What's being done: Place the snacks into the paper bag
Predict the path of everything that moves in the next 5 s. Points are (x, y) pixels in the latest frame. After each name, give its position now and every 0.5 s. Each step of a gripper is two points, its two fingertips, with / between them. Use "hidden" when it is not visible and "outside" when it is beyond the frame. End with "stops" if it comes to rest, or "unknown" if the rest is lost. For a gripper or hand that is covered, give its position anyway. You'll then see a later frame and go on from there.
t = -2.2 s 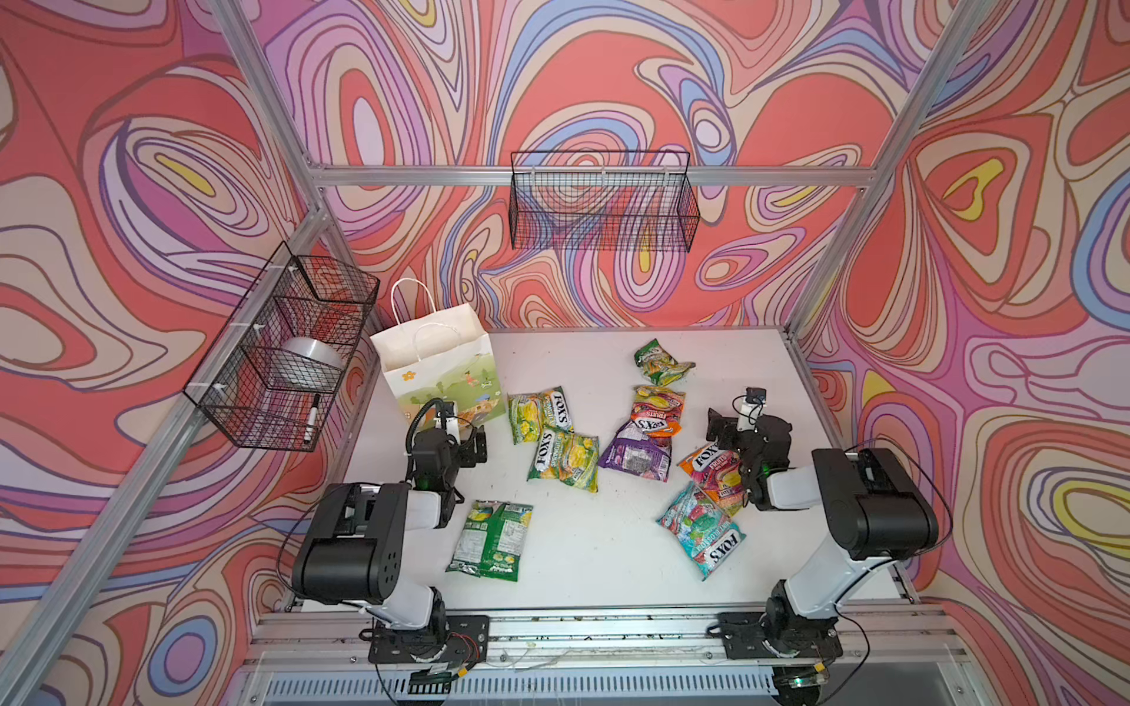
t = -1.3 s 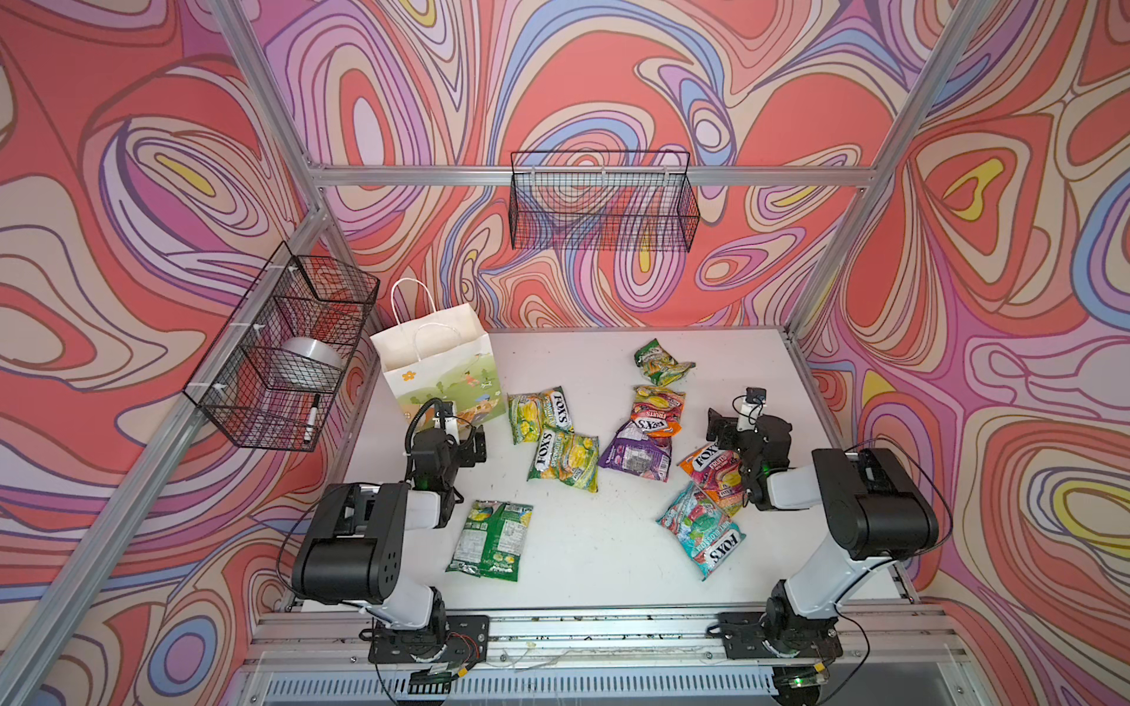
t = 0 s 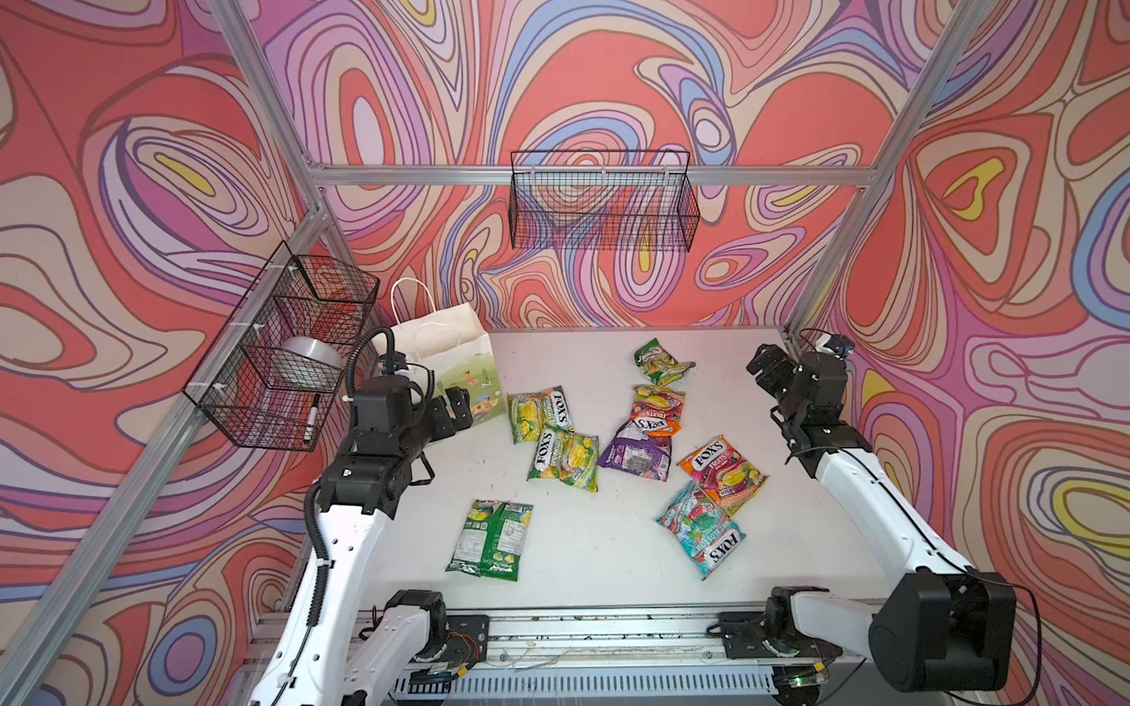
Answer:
white printed paper bag: (440, 372) (440, 372) (445, 370) (452, 354) (478, 341) (472, 352) (457, 368) (442, 384) (443, 400) stops
robot's left gripper: (417, 409)/(465, 394) (404, 327)/(460, 325) (431, 332)/(461, 340) (447, 298)/(448, 298) (463, 276)/(464, 277) (444, 280)/(444, 280) (473, 310)/(495, 314) (450, 304)/(505, 310) (407, 352)/(464, 348) (416, 354)/(468, 357) (428, 357)/(480, 364)
robot's right gripper: (762, 347)/(795, 374) (732, 367)/(762, 391) (723, 375)/(751, 396) (720, 374)/(746, 395) (715, 375)/(739, 396) (700, 381)/(724, 401) (692, 386)/(716, 406) (692, 386)/(717, 406) (676, 385)/(705, 401) (661, 391)/(691, 404) (658, 394)/(687, 407)

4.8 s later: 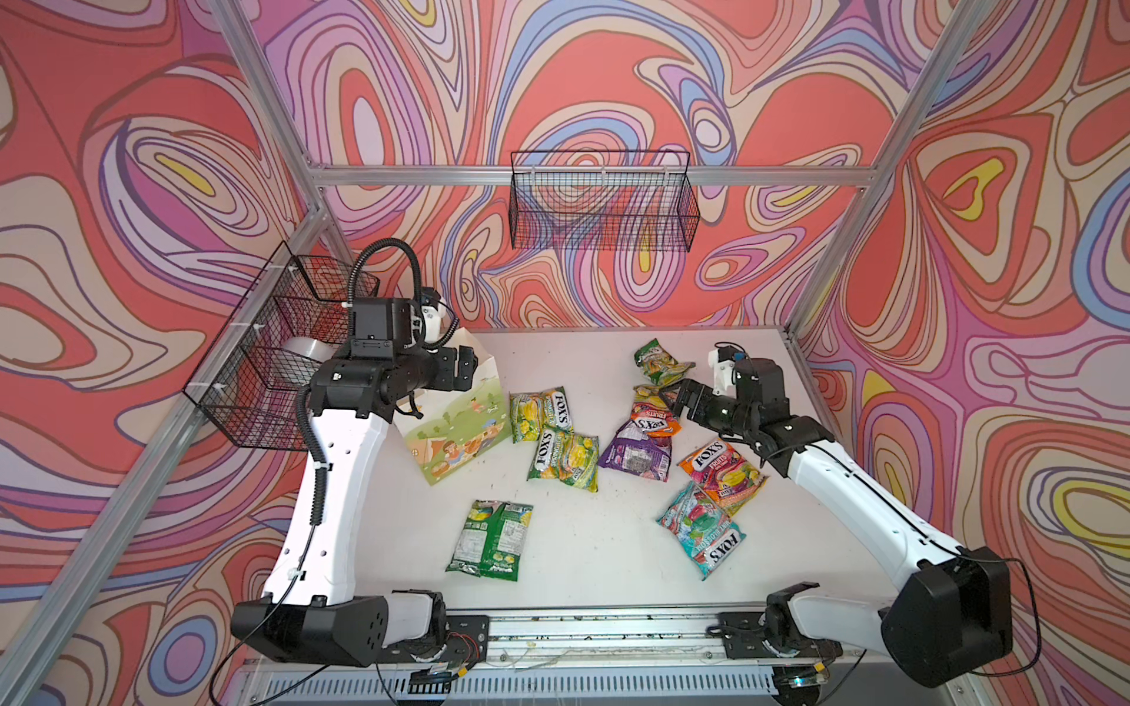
white printed paper bag: (447, 408) (447, 408) (448, 408) (415, 429) (439, 390) (435, 398) (436, 401) (436, 401) (440, 398) (448, 401) (453, 408)
robot's left gripper: (427, 357)/(475, 362) (413, 387)/(466, 396) (413, 393)/(457, 404) (441, 395)/(442, 395) (443, 350)/(444, 350) (449, 352)/(499, 347) (366, 394)/(427, 378) (367, 405)/(412, 385) (400, 389)/(402, 388) (411, 391)/(412, 390) (420, 403)/(421, 402)
robot's right gripper: (659, 392)/(689, 405) (656, 396)/(684, 409) (649, 400)/(676, 414) (649, 400)/(678, 413) (650, 399)/(678, 412) (654, 400)/(684, 413) (638, 399)/(667, 402) (620, 392)/(644, 388) (628, 399)/(657, 398) (715, 410)/(751, 434) (742, 462)/(769, 499)

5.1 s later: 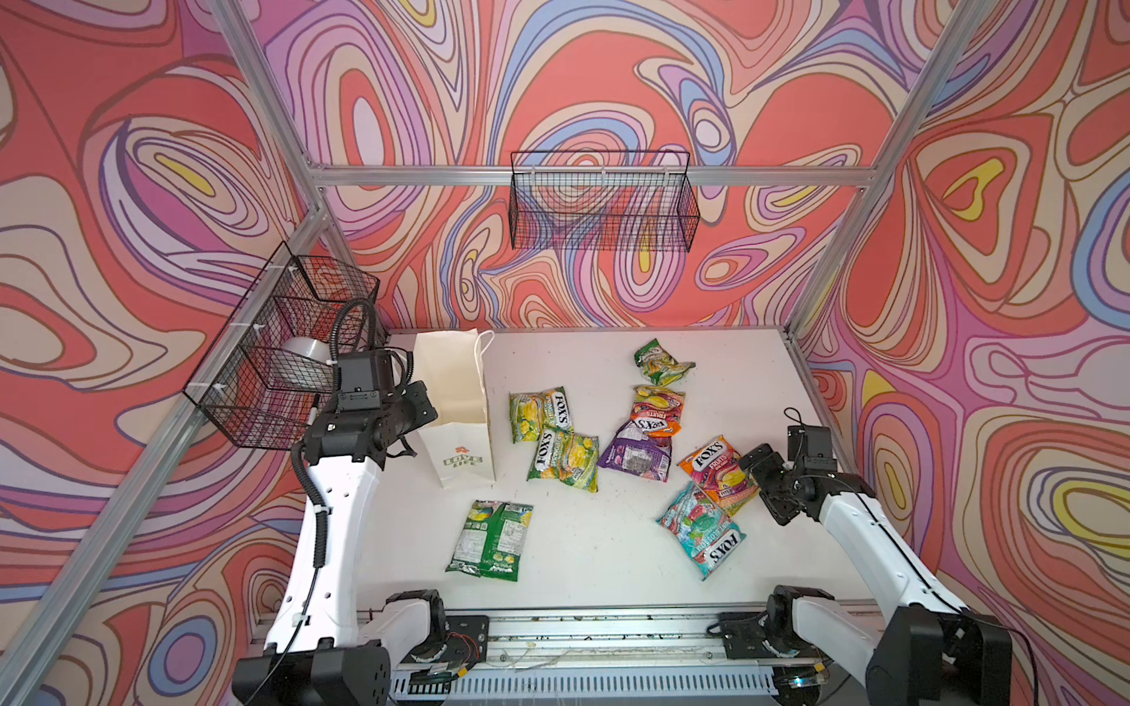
white printed paper bag: (454, 409) (454, 414) (454, 412) (462, 399) (489, 386) (518, 395) (524, 399) (525, 402) (523, 405) (526, 407) (516, 407)
orange and pink Fox's packet: (722, 475) (719, 473) (714, 467) (720, 441) (698, 375) (627, 321) (565, 316) (539, 335) (537, 371) (538, 409) (528, 430)
robot's left gripper: (419, 404)/(420, 404) (421, 408)/(422, 408) (419, 406)/(420, 406) (421, 406)/(422, 405) (460, 377)/(461, 377) (489, 378)/(490, 378) stops
robot's right gripper: (740, 462)/(765, 500) (728, 458)/(748, 492) (730, 466)/(739, 482) (741, 452)/(742, 453) (727, 370)/(728, 370) (631, 294)/(632, 295) (572, 272)/(573, 272) (572, 332)/(573, 332) (550, 354)/(551, 354) (522, 376)/(538, 370) (515, 359)/(549, 346)

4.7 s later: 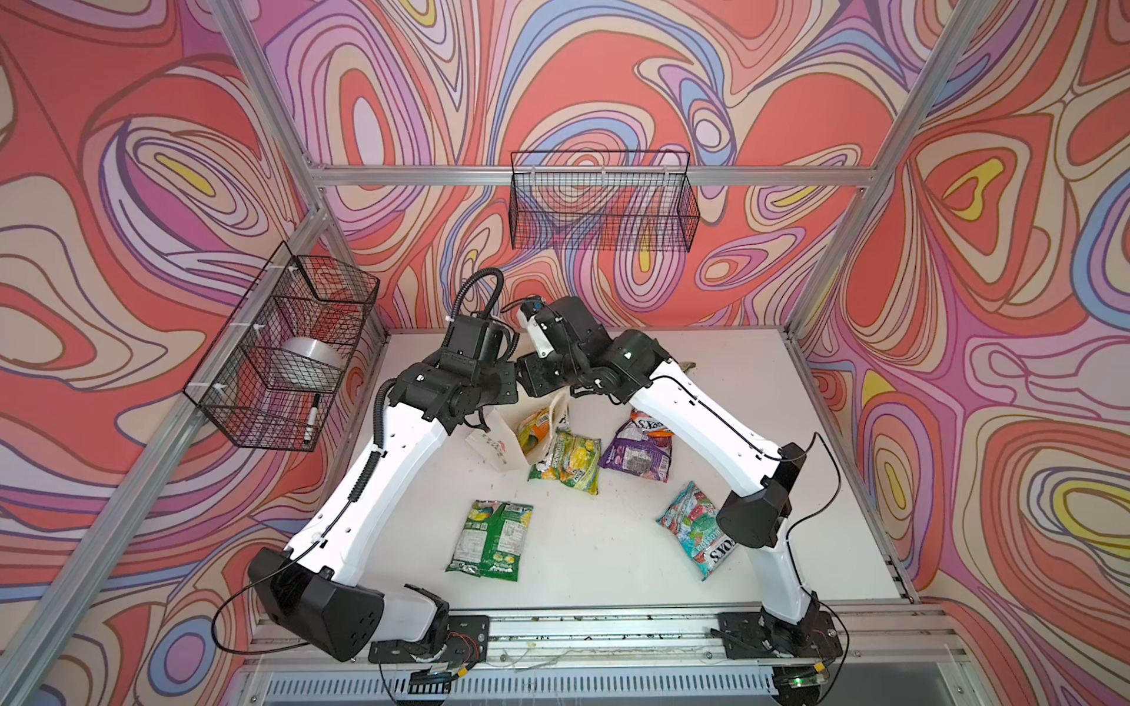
teal Fox's packet: (701, 529) (701, 529) (701, 529) (701, 529) (701, 529) (701, 529) (697, 526) (696, 512) (703, 438) (617, 405) (531, 372)
robot's right gripper: (516, 374)/(538, 365) (534, 331)/(573, 316) (678, 345)/(723, 353) (707, 454)/(744, 479) (704, 495)/(738, 527) (703, 520)/(738, 554) (698, 521)/(723, 550) (704, 512)/(707, 516) (712, 438)/(716, 441) (644, 327)/(649, 327) (544, 352)/(549, 351)

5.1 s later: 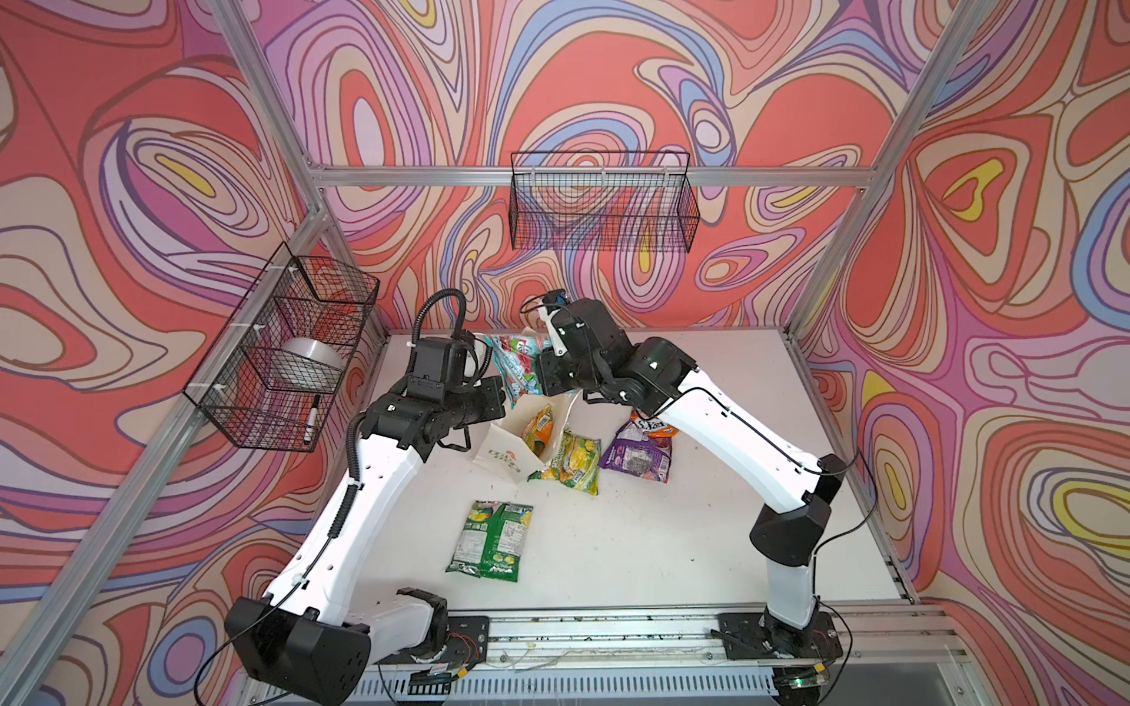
white printed paper bag: (526, 408) (531, 408) (533, 408) (533, 409) (518, 407) (481, 403) (460, 413) (471, 413) stops
teal Fox's packet: (514, 365) (537, 383) (546, 399) (548, 413) (536, 413) (498, 397) (449, 405) (459, 402) stops
robot's left gripper: (502, 395)/(503, 395) (501, 396)/(502, 396) (502, 394)/(503, 394) (503, 395)/(504, 395) (487, 391)/(488, 391) (436, 406)/(437, 405) (429, 413)/(430, 412) (441, 412)/(442, 411) stops
robot's right gripper: (541, 362)/(545, 361) (560, 380)/(564, 378) (564, 390)/(569, 389) (536, 396)/(561, 385) (523, 357)/(567, 340) (596, 349)/(642, 342) (638, 356)/(679, 361) (671, 368)/(705, 385) (660, 370)/(688, 389) (656, 373)/(676, 389) (664, 386)/(666, 388)

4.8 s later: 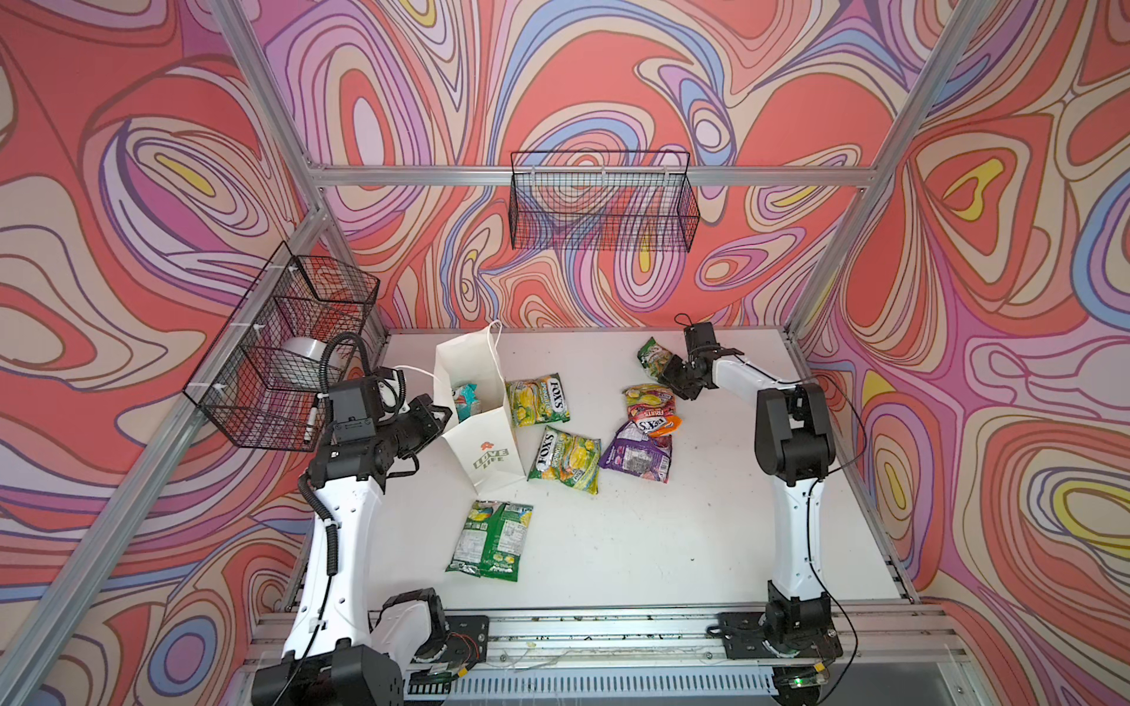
white printed paper bag: (477, 413) (479, 413) (482, 413) (484, 411) (486, 411) (502, 405) (512, 411) stops
teal Fox's packet: (466, 404) (468, 404) (470, 404) (471, 402) (475, 402) (491, 393) (503, 401) (506, 400) stops
orange Fox's packet: (652, 409) (655, 409) (658, 409) (671, 406) (682, 395) (667, 392) (636, 369) (604, 343) (573, 318) (538, 297) (519, 298)
crumpled green snack packet: (660, 362) (671, 363) (681, 364) (696, 374) (699, 362) (683, 356) (648, 327) (624, 357) (600, 387) stops
robot's left gripper: (448, 413)/(449, 412) (451, 412)/(451, 412) (454, 411)/(455, 411) (455, 411)/(456, 410) (460, 409)/(460, 408) (470, 394)/(470, 393) (483, 406)/(484, 405) (484, 405)/(485, 404) (486, 405)/(487, 405) stops
robot's right gripper: (660, 381)/(669, 388) (666, 387)/(666, 387) (671, 375)/(671, 375) (678, 368)/(678, 368) (682, 360)/(682, 360) (670, 353)/(670, 353) (638, 326)/(638, 326) (587, 299)/(587, 299) (573, 265)/(573, 265) (537, 243)/(537, 243) (510, 245)/(510, 245)

